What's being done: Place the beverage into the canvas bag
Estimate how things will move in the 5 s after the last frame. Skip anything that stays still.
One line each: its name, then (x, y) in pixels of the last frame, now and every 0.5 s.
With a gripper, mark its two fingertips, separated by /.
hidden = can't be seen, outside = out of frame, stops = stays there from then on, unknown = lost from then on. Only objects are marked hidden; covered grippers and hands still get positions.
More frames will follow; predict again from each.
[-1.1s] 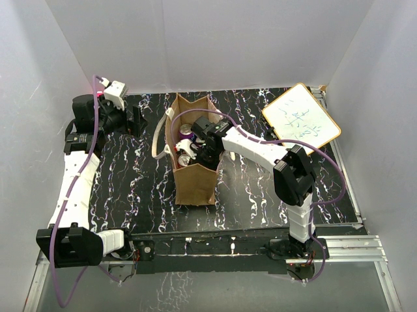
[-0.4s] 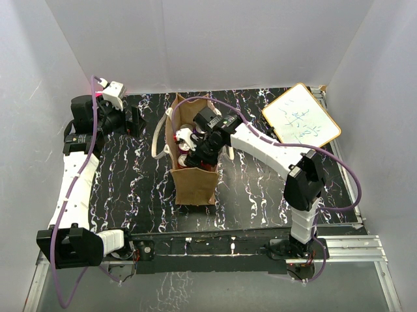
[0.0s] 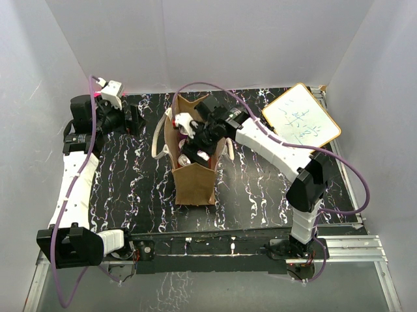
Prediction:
left gripper: (137, 133)/(128, 133) (130, 128)/(121, 128) (125, 118)/(114, 118) (125, 109)/(113, 110) (122, 107)/(110, 109) (118, 104)/(105, 106) (118, 103)/(105, 105) (120, 104)/(106, 105) (121, 105)/(108, 106) stops
right gripper: (188, 155)/(204, 165) (209, 130)/(222, 123) (243, 101)/(257, 97) (258, 88)/(273, 86) (279, 81)/(294, 80) (286, 78)/(301, 78) (287, 78)/(302, 78) (289, 78)/(303, 78) stops

